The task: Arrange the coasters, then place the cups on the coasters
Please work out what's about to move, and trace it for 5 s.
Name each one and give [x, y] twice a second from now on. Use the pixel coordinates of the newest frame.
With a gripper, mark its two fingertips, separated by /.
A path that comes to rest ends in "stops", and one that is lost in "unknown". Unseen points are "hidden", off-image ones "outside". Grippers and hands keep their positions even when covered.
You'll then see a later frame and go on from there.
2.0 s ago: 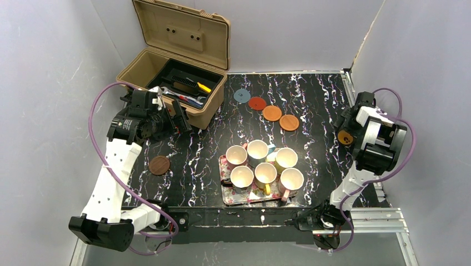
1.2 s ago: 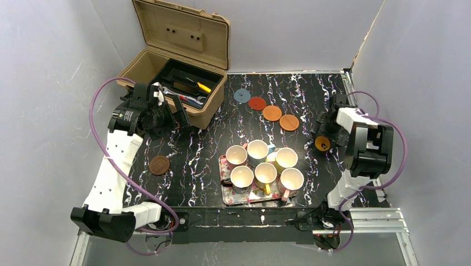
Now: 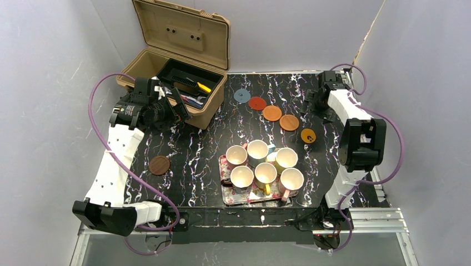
left gripper: [188, 118]/[174, 124] [187, 118]/[174, 124] [185, 121]/[172, 127] [185, 121]/[172, 127] [185, 121]/[172, 127] [185, 121]/[172, 127] [180, 127]/[166, 139] [176, 132]/[160, 151] [171, 138]/[153, 164] [175, 143]/[157, 163] [174, 145]/[157, 167]
right gripper: [303, 111]/[321, 121] [309, 133]/[328, 140] [310, 139]/[327, 149] [310, 142]/[326, 153] [309, 141]/[325, 152] [308, 138]/[324, 149] [307, 135]/[325, 145] [307, 132]/[325, 142] [307, 129]/[326, 138] [308, 122]/[327, 132] [310, 120]/[328, 130]

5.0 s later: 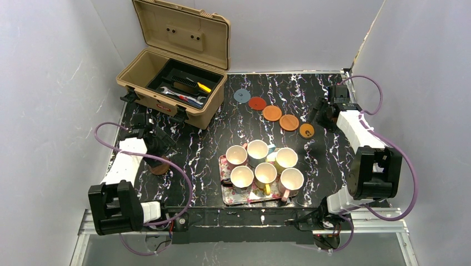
dark brown wooden coaster: [159, 165] [160, 165] [164, 165] [181, 162] [182, 162] [182, 162] [182, 162] [187, 159] [197, 155] stops
left gripper: [174, 146]/[157, 167] [170, 150]/[157, 165] [174, 149]/[163, 162] [195, 144]/[182, 159] [184, 145]/[172, 161] [179, 155]/[167, 171] [177, 155]/[165, 170] [182, 154]/[171, 167] [192, 149]/[185, 160] [188, 135]/[173, 149] [182, 122]/[169, 129]
right gripper: [310, 120]/[328, 130] [308, 121]/[327, 132] [308, 121]/[327, 132] [308, 121]/[327, 132] [308, 121]/[327, 132] [308, 121]/[327, 132] [309, 121]/[327, 132] [309, 121]/[327, 131] [308, 120]/[326, 129] [276, 104]/[289, 109] [227, 134]/[238, 130]

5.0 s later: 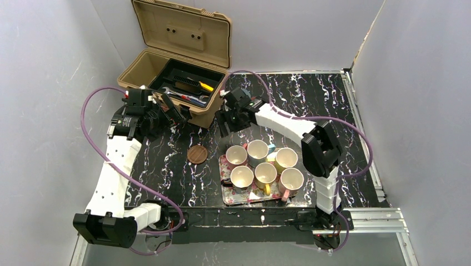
dark brown wooden coaster: [197, 154] [197, 154] [197, 154] [196, 154] [191, 154] [191, 154] [197, 152] [213, 147] [229, 141] [239, 141] [249, 141]
left gripper: [182, 120]/[169, 127] [181, 126]/[169, 134] [181, 130]/[169, 137] [181, 133]/[169, 137] [179, 140]/[166, 143] stops
right gripper: [223, 136]/[234, 132] [211, 147]/[220, 144] [202, 156]/[211, 157] [202, 158]/[210, 160] [197, 156]/[206, 159] [194, 155]/[203, 158] [201, 153]/[209, 156] [216, 148]/[225, 151] [232, 143]/[240, 145] [243, 141]/[251, 144] [253, 141]/[262, 144]

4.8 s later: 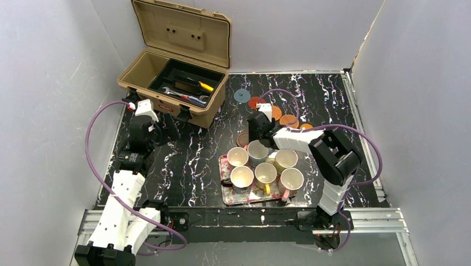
dark brown wooden coaster: [247, 140] [255, 143] [270, 142] [287, 142] [296, 146] [303, 151] [309, 151] [315, 153] stops
right gripper: [249, 140]/[258, 143] [260, 142]/[269, 146] [274, 144]/[283, 149] [287, 145]/[297, 153] [300, 150]/[309, 157] [308, 153]/[318, 161] [314, 153]/[324, 162] [321, 152]/[331, 162] [315, 154]/[328, 164] [303, 160]/[317, 168] [303, 160]/[318, 169]

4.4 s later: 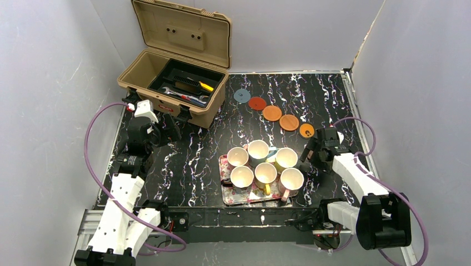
dark brown wooden coaster: [316, 154] [316, 154] [316, 154] [317, 153] [317, 152] [317, 152] [317, 152] [318, 151] [319, 148] [320, 146] [321, 145]
right gripper: [302, 160]/[317, 168] [303, 160]/[318, 169] [304, 160]/[319, 169] [309, 157]/[322, 168] [315, 153]/[327, 163] [314, 153]/[327, 163] [310, 156]/[323, 166] [311, 154]/[323, 163] [311, 150]/[324, 160] [311, 147]/[324, 157] [314, 145]/[327, 155]

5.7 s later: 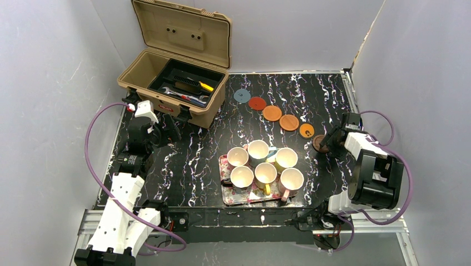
left gripper: [180, 140]/[167, 143] [180, 140]/[167, 143] [180, 140]/[167, 143] [181, 140]/[168, 143] [193, 146]/[180, 149] [224, 157]/[213, 163] [230, 158]/[222, 164] [232, 157]/[222, 162] [230, 155]/[220, 161] [229, 152]/[220, 159] [233, 151]/[224, 155]
right gripper: [322, 144]/[333, 154] [322, 143]/[333, 152] [322, 142]/[333, 151] [323, 140]/[336, 151] [316, 137]/[330, 147] [292, 138]/[303, 143] [292, 144]/[303, 150] [292, 148]/[305, 155] stops

